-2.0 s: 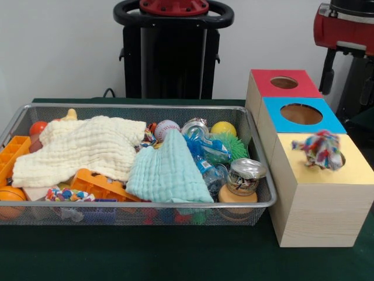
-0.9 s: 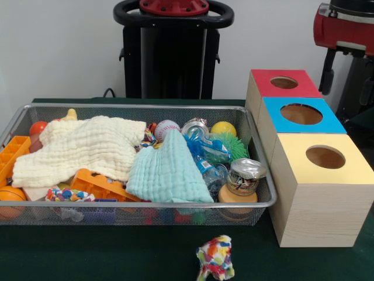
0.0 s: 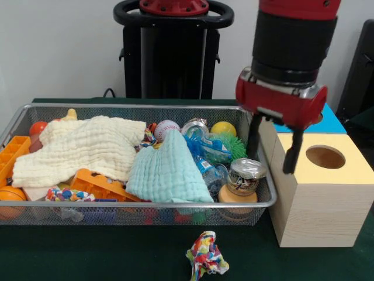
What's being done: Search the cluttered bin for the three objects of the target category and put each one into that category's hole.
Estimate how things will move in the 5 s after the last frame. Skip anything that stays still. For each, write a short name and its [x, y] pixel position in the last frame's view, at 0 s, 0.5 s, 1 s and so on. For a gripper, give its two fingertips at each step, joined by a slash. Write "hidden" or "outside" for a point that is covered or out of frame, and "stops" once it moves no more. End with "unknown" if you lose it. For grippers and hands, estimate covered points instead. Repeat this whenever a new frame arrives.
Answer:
gripper: [283, 163]/[255, 152] [256, 188]/[232, 176] [264, 196]/[239, 184] [262, 215]/[235, 203] [253, 228]/[224, 215] [248, 236]/[220, 223] [237, 241]/[209, 229] [234, 244]/[207, 231] [224, 243]/[197, 231] [203, 242]/[177, 230] [182, 260]/[155, 248]

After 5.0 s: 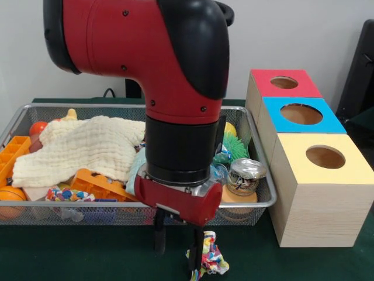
gripper: [182, 262]/[156, 250] [186, 261]/[160, 251] [189, 259]/[164, 248] [216, 254]/[189, 245] [233, 250]/[209, 243] [204, 247]/[204, 247] [195, 247]/[190, 244] [205, 250]/[181, 241] [206, 245]/[181, 237] [214, 237]/[190, 229] [235, 234]/[210, 227]

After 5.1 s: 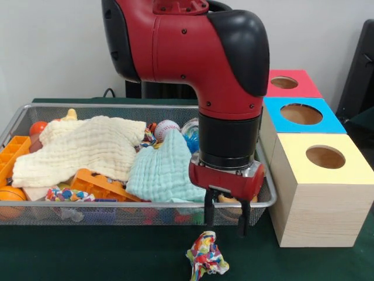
crumpled multicoloured paper: [207, 256] [207, 256] [207, 256] [203, 256] [200, 256] [200, 256] [200, 257] [200, 262] [205, 262] [211, 261] [230, 239]
gripper: [233, 232]/[209, 225] [212, 233]/[189, 225] [208, 241]/[186, 232] [228, 240]/[205, 233] [232, 240]/[209, 233] [229, 241]/[206, 233] [217, 248]/[194, 240] [214, 252]/[199, 246] [212, 249]/[212, 249] [214, 249]/[214, 249] [234, 231]/[234, 231]

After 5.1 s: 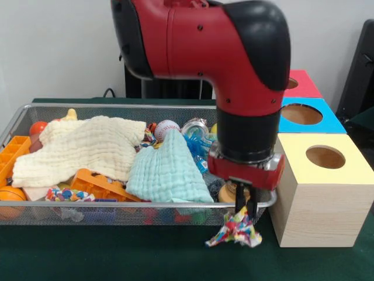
crumpled multicoloured paper: [237, 229] [261, 185] [277, 154] [291, 131] [319, 110] [337, 101] [322, 109] [317, 110] [318, 110] [318, 112] [310, 119]
gripper: [258, 179]/[258, 179] [280, 145]/[280, 145] [289, 124]/[289, 124] [307, 104]/[307, 104] [342, 84]/[342, 84] [331, 93]/[331, 93] [317, 96]/[317, 96] [322, 96]/[322, 96] [322, 98]/[322, 98] [318, 102]/[318, 102] [315, 111]/[315, 111]

